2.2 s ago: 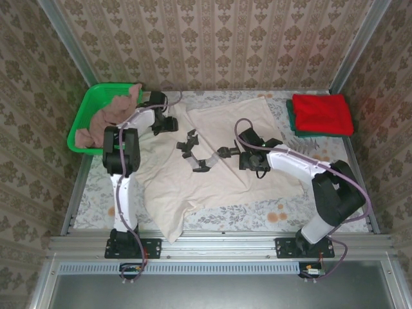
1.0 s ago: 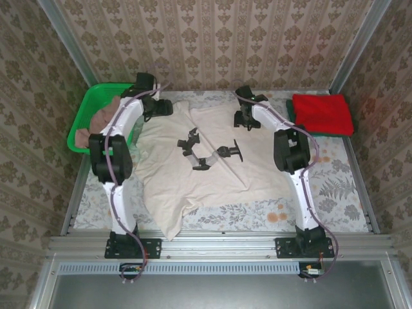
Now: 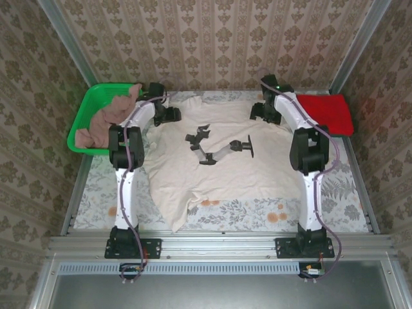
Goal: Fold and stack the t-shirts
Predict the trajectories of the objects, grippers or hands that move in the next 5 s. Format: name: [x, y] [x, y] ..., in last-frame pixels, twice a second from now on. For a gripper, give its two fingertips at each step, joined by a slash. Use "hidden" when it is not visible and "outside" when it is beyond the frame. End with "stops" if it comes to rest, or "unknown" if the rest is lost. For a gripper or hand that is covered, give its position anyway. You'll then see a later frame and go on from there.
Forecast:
robot's left gripper: [166, 121]/[178, 119] [156, 120]/[175, 117] [142, 161]/[162, 155] [143, 170]/[163, 163] [148, 168]/[166, 160] [138, 166]/[158, 158] [149, 203]/[167, 199] [160, 226]/[175, 225] [169, 227]/[175, 227] [168, 224]/[168, 224] [167, 221]/[167, 221]
robot's right gripper: [255, 119]/[271, 122] [200, 195]/[206, 186] [192, 210]/[195, 202] [187, 208]/[188, 207] [201, 209]/[201, 208] [227, 182]/[245, 171] [293, 181]/[313, 194] [298, 182]/[313, 195] [294, 181]/[305, 192] stops

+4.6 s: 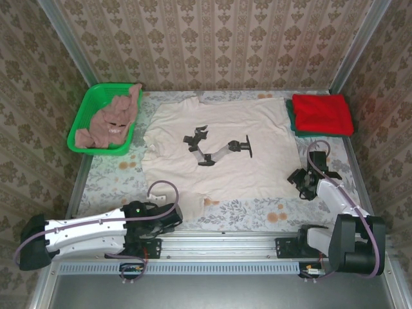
cream t-shirt with robot arm print: [218, 154] [218, 154] [220, 151] [222, 150] [225, 154] [224, 146] stops
robot's left gripper: [166, 223]/[167, 223] [168, 220]/[168, 220] [164, 215]/[164, 215] [159, 192]/[159, 192] [152, 186]/[153, 186] [165, 149]/[165, 149] [170, 143]/[172, 143] [163, 136]/[168, 136] [166, 154]/[176, 154] [158, 167]/[170, 166] [151, 174]/[163, 172]
robot's right gripper: [293, 180]/[304, 190] [292, 182]/[302, 191] [295, 187]/[297, 189] [303, 177]/[303, 178] [299, 182]/[300, 182] [293, 160]/[294, 160] [291, 153]/[294, 154] [287, 157]/[294, 160] [279, 154]/[283, 156] [283, 139]/[291, 142] [289, 168]/[300, 171]

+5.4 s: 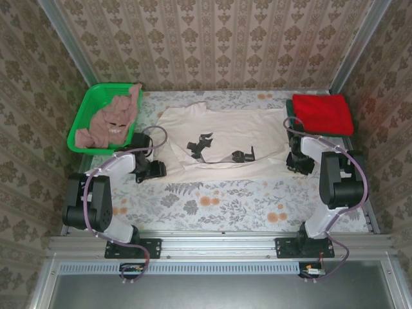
robot's left gripper: [150, 176]/[162, 174] [152, 175]/[163, 173] [152, 175]/[163, 173] [152, 176]/[164, 174] [153, 175]/[164, 172] [161, 162]/[173, 160] [177, 160]/[189, 159] [185, 153]/[186, 153] [175, 155]/[182, 154] [174, 162]/[185, 161] [174, 162]/[184, 161]
robot's right gripper: [297, 171]/[303, 172] [295, 169]/[302, 172] [300, 174]/[300, 174] [303, 182]/[307, 184] [272, 168]/[278, 170] [258, 159]/[263, 160] [265, 155]/[270, 156] [282, 164]/[289, 166] [284, 166]/[291, 168] [288, 163]/[295, 166] [291, 174]/[299, 177]

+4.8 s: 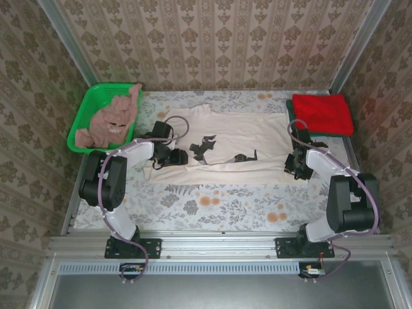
cream t-shirt with robot arm print: [226, 147] [226, 147] [226, 147] [226, 147] [226, 147] [226, 147] [226, 147] [226, 148] [226, 151] [222, 152] [219, 154]
robot's left gripper: [174, 163]/[185, 162] [173, 163]/[183, 161] [172, 163]/[181, 161] [172, 163]/[181, 162] [172, 163]/[180, 162] [172, 163]/[180, 162] [172, 163]/[180, 162] [173, 163]/[180, 162] [173, 163]/[180, 162] [173, 163]/[180, 162] [162, 171]/[168, 169]
robot's right gripper: [291, 171]/[299, 174] [290, 174]/[294, 176] [293, 175]/[296, 177] [293, 177]/[300, 181] [296, 173]/[299, 175] [297, 176]/[305, 179] [303, 176]/[304, 176] [304, 181]/[305, 181] [303, 182]/[303, 182] [304, 184]/[305, 185] [295, 185]/[296, 186]

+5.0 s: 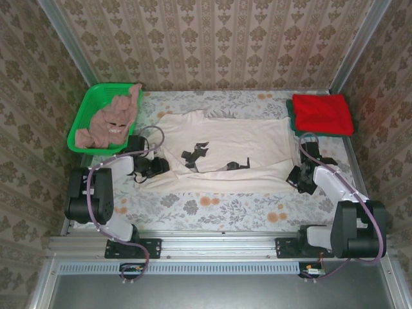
robot's left gripper: [162, 171]/[168, 169] [160, 172]/[166, 170] [160, 172]/[166, 170] [160, 172]/[166, 170] [160, 172]/[166, 170] [160, 172]/[166, 170] [160, 172]/[166, 170] [160, 173]/[166, 170] [160, 173]/[166, 170] [165, 171]/[175, 169] [177, 171]/[182, 171]
robot's right gripper: [295, 185]/[296, 186] [295, 185]/[295, 185] [293, 189]/[297, 191] [291, 191]/[296, 194] [296, 188]/[297, 188] [298, 190]/[298, 190] [294, 197]/[298, 200] [274, 177]/[281, 181] [283, 170]/[293, 178] [260, 173]/[274, 179] [263, 182]/[277, 187]

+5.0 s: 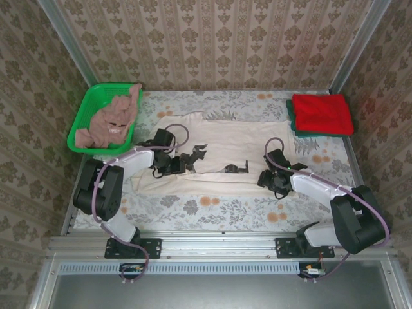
robot's left gripper: [177, 172]/[182, 171] [185, 158]/[186, 158] [173, 165]/[182, 164] [176, 178]/[183, 177] [182, 169]/[182, 168] [188, 157]/[193, 157] [161, 147]/[183, 147] [141, 194]/[161, 188] [134, 185]/[155, 177] [161, 110]/[180, 108] [172, 118]/[187, 118]
robot's right gripper: [263, 182]/[277, 187] [263, 181]/[277, 187] [264, 176]/[278, 181] [264, 176]/[278, 181] [264, 176]/[278, 181] [264, 177]/[279, 182] [259, 176]/[273, 179] [263, 176]/[283, 184] [266, 168]/[287, 177] [276, 128]/[295, 133] [272, 124]/[288, 127]

